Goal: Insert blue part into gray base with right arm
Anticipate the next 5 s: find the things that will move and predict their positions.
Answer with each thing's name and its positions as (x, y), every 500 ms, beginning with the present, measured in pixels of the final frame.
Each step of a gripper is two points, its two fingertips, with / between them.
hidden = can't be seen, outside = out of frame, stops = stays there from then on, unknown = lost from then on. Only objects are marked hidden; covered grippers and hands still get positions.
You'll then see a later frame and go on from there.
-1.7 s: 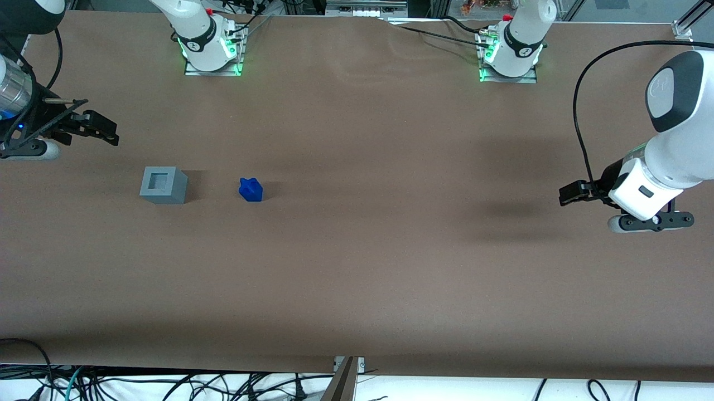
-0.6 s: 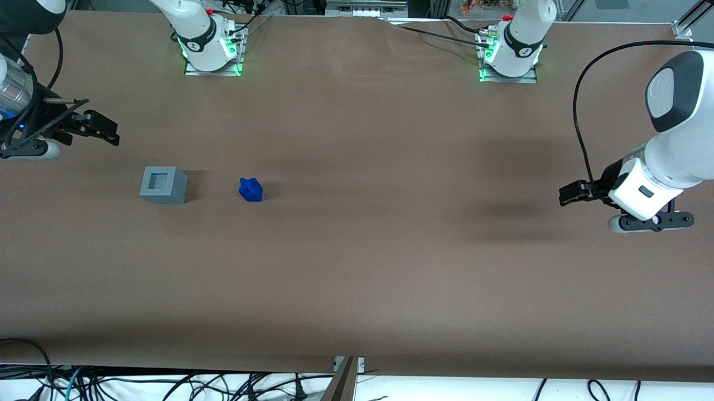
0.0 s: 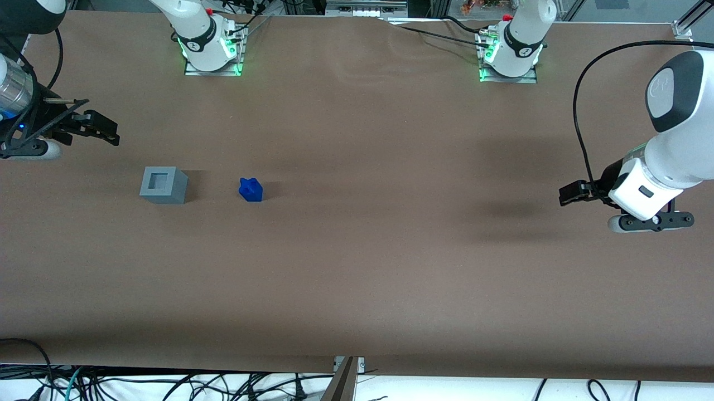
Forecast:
gripper: (73, 142)/(116, 141) (73, 142)/(116, 141) (73, 142)/(116, 141) (74, 142)/(116, 141) (79, 142)/(122, 141) (118, 140)/(160, 137) (168, 162)/(204, 162) (214, 168)/(246, 170) (227, 184)/(257, 185) (234, 189)/(263, 190) (238, 189)/(261, 190)

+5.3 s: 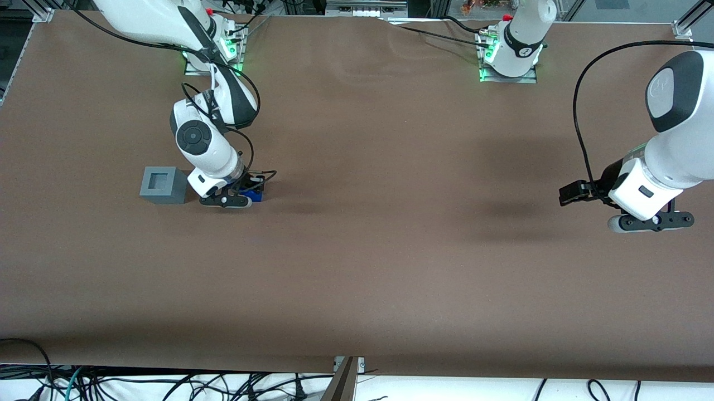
blue part: (251, 190) (229, 186) (163, 183) (148, 177) stops
gripper: (242, 190)/(258, 191) (219, 181)/(236, 182) (147, 181)/(165, 180) (136, 175)/(154, 174) stops

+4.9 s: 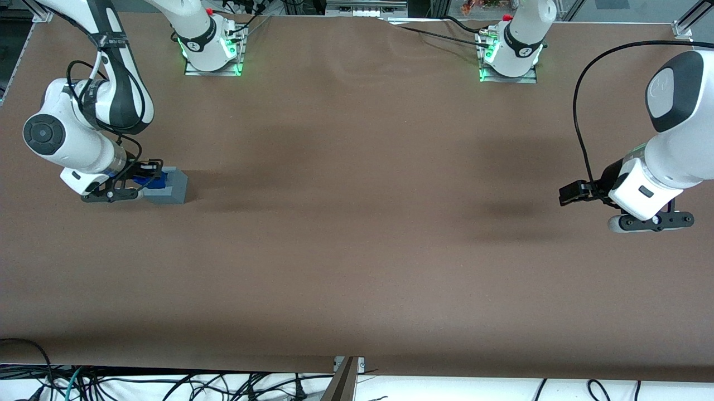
gripper: (140, 178)/(157, 177) (141, 178)/(158, 177) (142, 179)/(159, 178) (142, 179)/(159, 178) (142, 179)/(159, 178) (142, 179)/(160, 178) (135, 179)/(164, 177) (125, 168)/(157, 166) (80, 146)/(118, 144) (65, 149)/(108, 146) (58, 142)/(101, 141)

